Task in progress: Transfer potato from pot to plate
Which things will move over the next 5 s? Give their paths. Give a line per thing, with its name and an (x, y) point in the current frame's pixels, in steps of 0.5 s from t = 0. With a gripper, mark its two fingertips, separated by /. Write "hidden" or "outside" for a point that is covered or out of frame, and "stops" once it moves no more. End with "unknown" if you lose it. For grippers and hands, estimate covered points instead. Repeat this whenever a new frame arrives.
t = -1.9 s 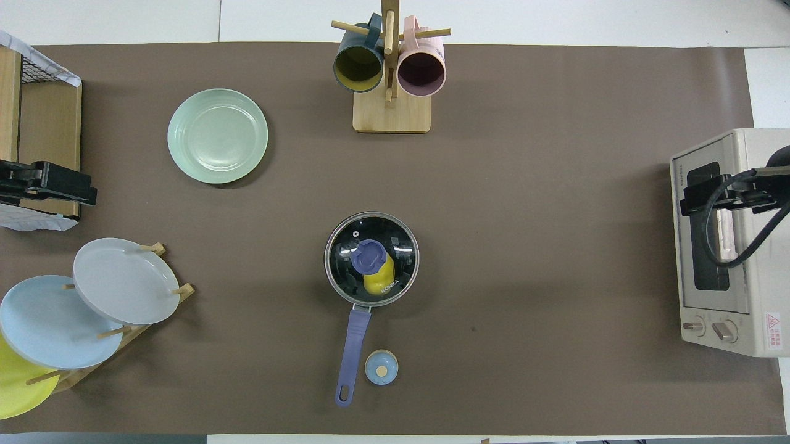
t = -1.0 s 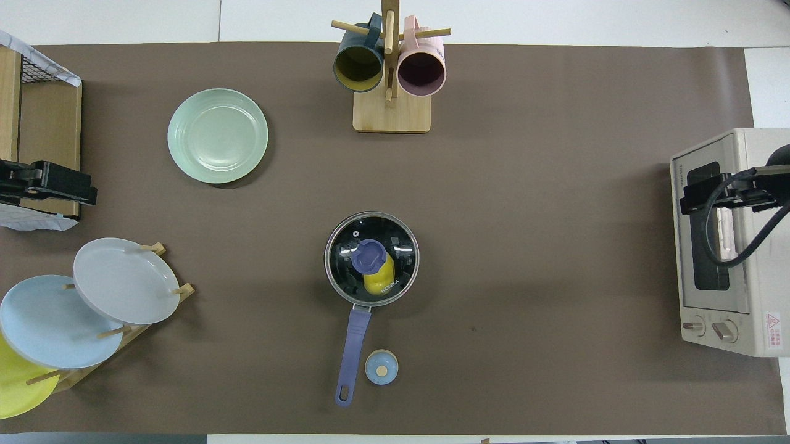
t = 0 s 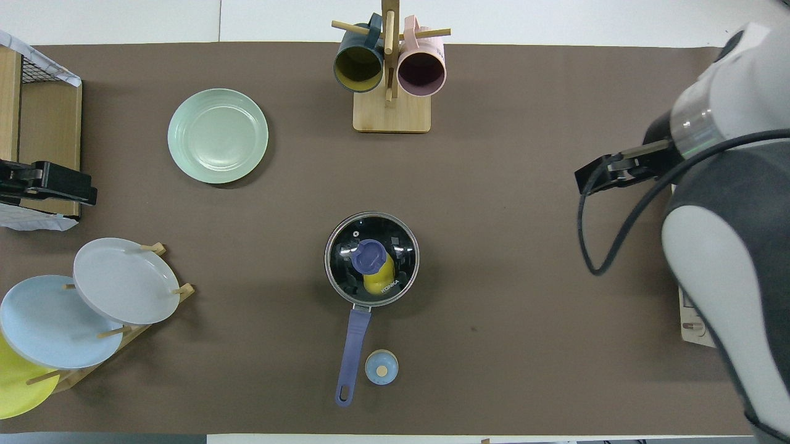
glass lid with blue knob: (372, 258) (372, 258) hidden (372, 258) (372, 258) (372, 258) (372, 258) (372, 257) (382, 248) (470, 218) (554, 196)
robot's left gripper: (87, 194)/(15, 194) (87, 194)/(15, 194) (87, 194)/(15, 194) (87, 194)/(15, 194) (87, 194)/(15, 194) (87, 194)/(15, 194) (87, 194)/(15, 194) (88, 196)/(17, 196) (90, 197)/(19, 197) (109, 193)/(39, 193) (289, 207)/(230, 216)
robot's right gripper: (650, 172)/(584, 187) (485, 206)/(418, 217) (394, 234)/(339, 244) (388, 255)/(339, 268) (389, 256)/(342, 270) (392, 242)/(344, 255) (388, 243)/(347, 254) (381, 245)/(348, 253) (387, 236)/(352, 245) (481, 179)/(446, 190) (596, 177)/(563, 190)

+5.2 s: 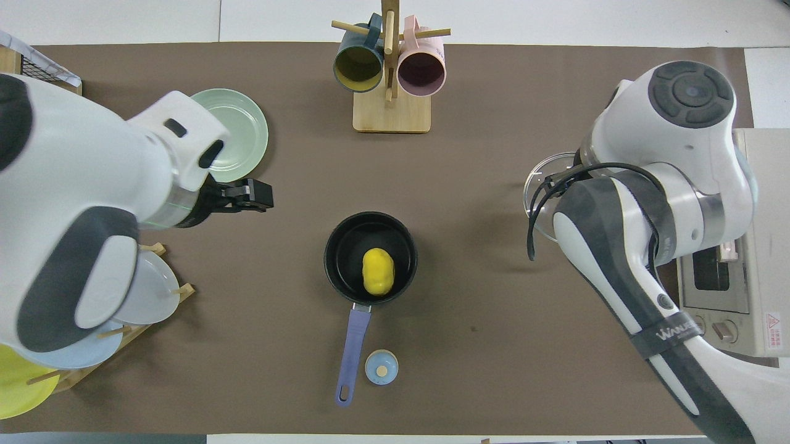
glass lid with blue knob: (569, 197) (578, 203) (586, 210) stops
yellow potato: (378, 271) (378, 271) (378, 271) (378, 271) (378, 271) (378, 271) (371, 260) (344, 233) (275, 191) (189, 141) (200, 127)
robot's left gripper: (355, 220)/(302, 231) (384, 227)/(338, 241) (389, 237)/(345, 250) (390, 245)/(347, 261) (398, 255)/(356, 271) (390, 258)/(364, 269) (389, 255)/(363, 265) (338, 200)/(308, 213) (214, 141)/(182, 153) (206, 117)/(178, 124) (208, 114)/(182, 117)
robot's right gripper: (602, 182)/(572, 194) (608, 193)/(578, 204) (607, 196)/(578, 205) (607, 194)/(578, 202) (617, 186)/(574, 197) (675, 171)/(619, 178) (716, 181)/(651, 187) (721, 192)/(655, 198) stops

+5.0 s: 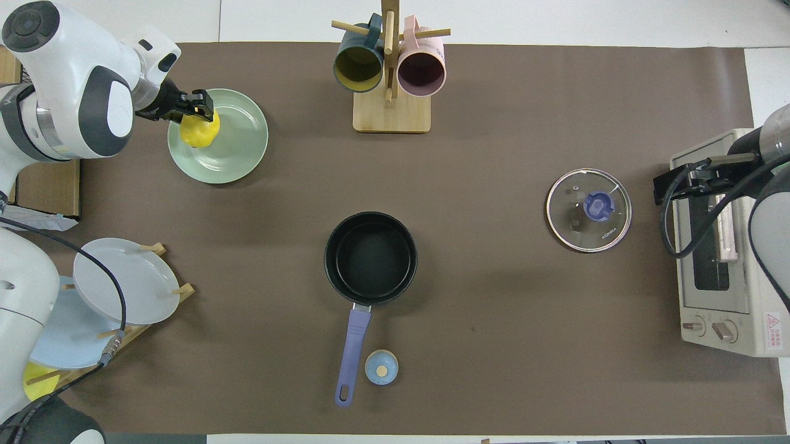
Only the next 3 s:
robot's left gripper: (207, 114)/(182, 117) (214, 117)/(188, 119) (205, 111)/(161, 115) (140, 116)/(84, 122) (91, 169)/(24, 175) (96, 209)/(29, 213) (89, 202)/(19, 205)
robot's right gripper: (725, 193)/(659, 197) (727, 191)/(660, 195) (733, 188)/(666, 189) (745, 189)/(678, 188) stops

